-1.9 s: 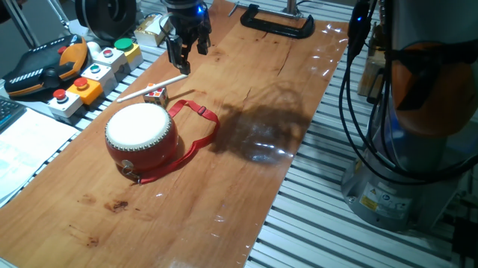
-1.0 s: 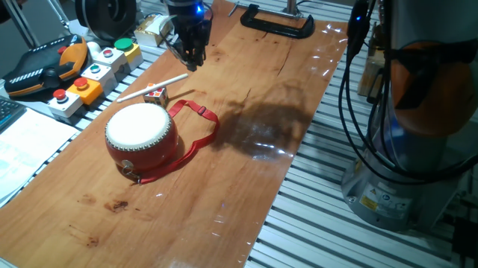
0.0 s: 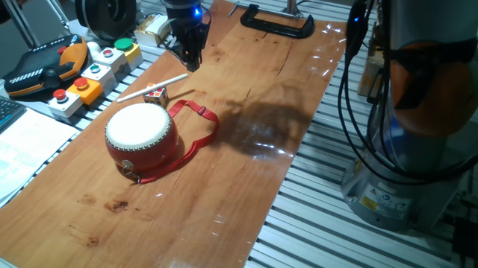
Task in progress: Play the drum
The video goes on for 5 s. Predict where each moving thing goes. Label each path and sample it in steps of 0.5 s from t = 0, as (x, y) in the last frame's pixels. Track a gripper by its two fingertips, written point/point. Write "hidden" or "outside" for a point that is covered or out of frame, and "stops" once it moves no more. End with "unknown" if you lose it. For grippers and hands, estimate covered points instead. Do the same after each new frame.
gripper: (194, 69)/(194, 69) (192, 71)/(192, 71) (188, 78)/(189, 78) (190, 79)/(190, 79) (190, 79)/(191, 79) (190, 81)/(190, 81) stops

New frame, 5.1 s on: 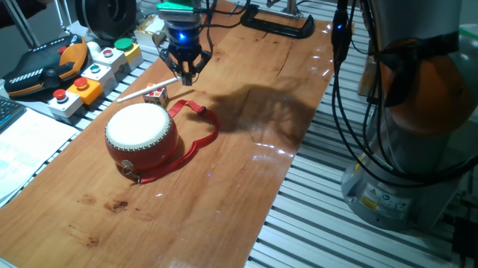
gripper: (187, 84)/(187, 84) (186, 82)/(186, 82) (177, 79)/(178, 79) (167, 79)/(167, 79) (167, 79)/(167, 79) (169, 76)/(171, 77) (170, 75)/(174, 77) (168, 73)/(176, 78) stops

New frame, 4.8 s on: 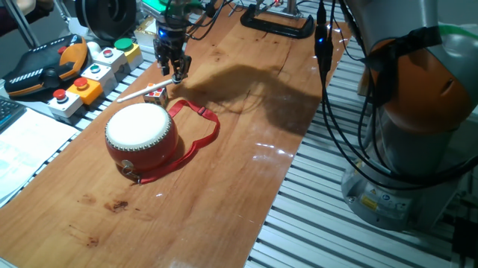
white wooden drumstick: (152, 88) (152, 88) (152, 88) (152, 88) (152, 88) (152, 88) (153, 87) (151, 81) (146, 78) (143, 81) (147, 84)
gripper: (166, 75)/(175, 82) (167, 75)/(175, 82) (168, 77)/(176, 83) (168, 79)/(174, 85) (169, 81)/(174, 86) (170, 82)/(173, 85) (170, 80)/(173, 82) (169, 73)/(172, 75) (164, 68)/(167, 70) stops

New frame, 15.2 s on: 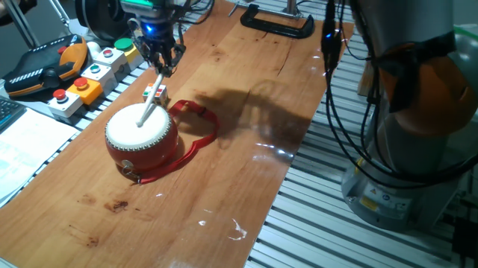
white wooden drumstick: (153, 93) (153, 95) (153, 94) (152, 93) (153, 93) (153, 94) (156, 93) (166, 90) (176, 87) (181, 89) (181, 95)
gripper: (162, 74)/(167, 75) (162, 76)/(167, 77) (162, 75)/(167, 76) (162, 73)/(167, 74) (161, 76)/(166, 77) (162, 74)/(166, 75) (162, 75)/(167, 75) (167, 73)/(171, 73) (175, 70)/(180, 69) (179, 72)/(184, 72) (179, 78)/(184, 78)

